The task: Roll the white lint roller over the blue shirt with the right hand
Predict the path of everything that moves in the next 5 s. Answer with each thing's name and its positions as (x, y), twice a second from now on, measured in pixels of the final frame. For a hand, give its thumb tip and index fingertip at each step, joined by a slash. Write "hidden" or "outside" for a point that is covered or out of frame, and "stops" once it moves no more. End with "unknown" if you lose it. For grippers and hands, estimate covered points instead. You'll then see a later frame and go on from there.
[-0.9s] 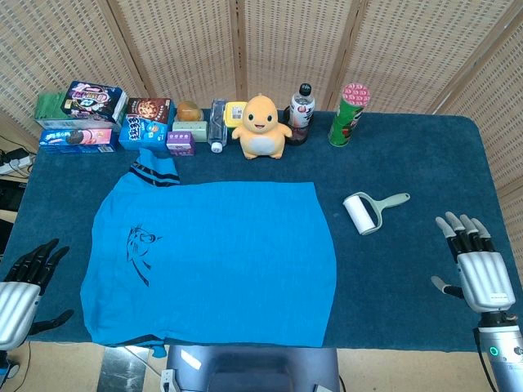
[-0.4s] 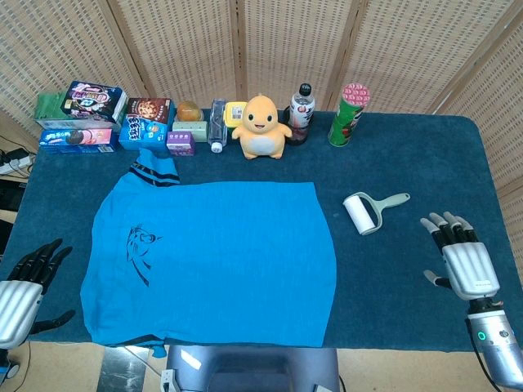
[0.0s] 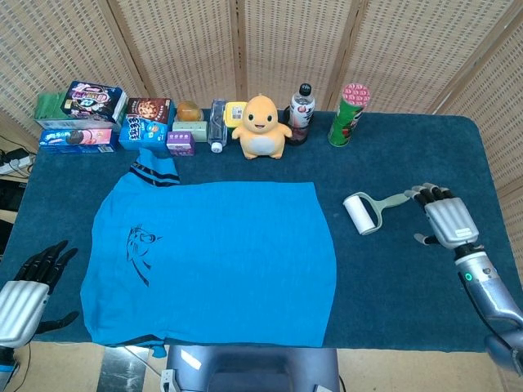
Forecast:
white lint roller with pale green handle: (372, 212) (372, 212) (369, 210) (371, 215) (360, 203) (333, 203) (313, 214) (285, 235) (282, 237) (314, 232) (320, 232)
left robot hand: (78, 314)/(77, 250) (78, 307)/(76, 244) (78, 303)/(75, 241) (78, 303)/(75, 241) (78, 305)/(76, 242) (80, 307)/(78, 243) (78, 309)/(76, 245) (76, 310)/(73, 245) (75, 311)/(72, 246) (79, 313)/(77, 249) (80, 315)/(79, 250)
right robot hand: (415, 236)/(405, 193) (393, 224)/(380, 189) (383, 222)/(371, 194) (382, 225)/(372, 202) (373, 214)/(362, 189) (345, 212)/(333, 189) (315, 220)/(304, 200) (281, 238)/(272, 219) (281, 241)/(274, 222) (315, 237)/(306, 219) (322, 237)/(313, 220)

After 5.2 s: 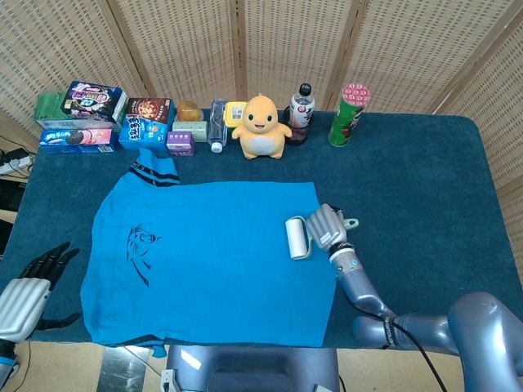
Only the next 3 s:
white lint roller with pale green handle: (316, 234) (284, 244) (284, 245) (317, 233) (341, 219) (373, 207) (394, 206)
right robot hand: (317, 238)/(308, 221) (281, 248)/(274, 229) (282, 248)/(273, 231) (315, 237)/(306, 221) (340, 224)/(331, 207) (371, 208)/(364, 187) (388, 201)/(380, 175)

